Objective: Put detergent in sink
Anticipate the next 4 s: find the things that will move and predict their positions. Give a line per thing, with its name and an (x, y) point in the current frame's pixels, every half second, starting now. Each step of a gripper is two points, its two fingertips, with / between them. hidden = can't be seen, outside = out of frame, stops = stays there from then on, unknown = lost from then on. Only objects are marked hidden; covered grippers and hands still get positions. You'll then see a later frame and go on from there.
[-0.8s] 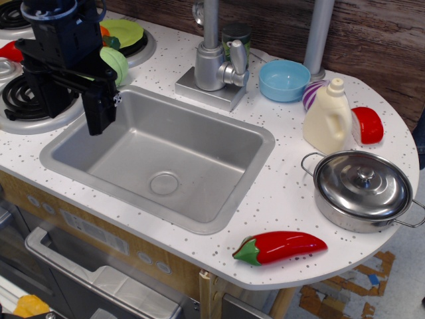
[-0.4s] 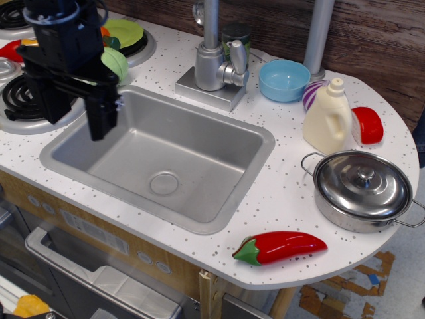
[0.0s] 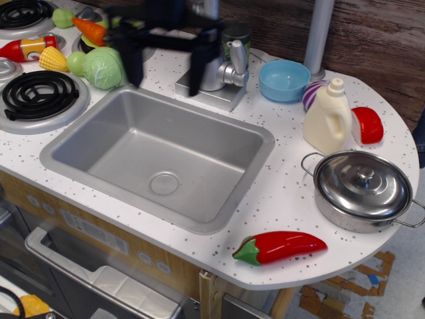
cream detergent bottle: (327, 120) (327, 120) (327, 120) (327, 120) (327, 120) (321, 120) (313, 120) (296, 120) (232, 106)
black robot gripper: (136, 86)/(193, 95) (229, 70)/(282, 75) (292, 63)/(342, 64) (310, 69)/(360, 68) (321, 84)/(370, 82) (303, 109)/(348, 106) (298, 111)/(334, 108) (285, 108)/(316, 106) (223, 90)/(255, 96)

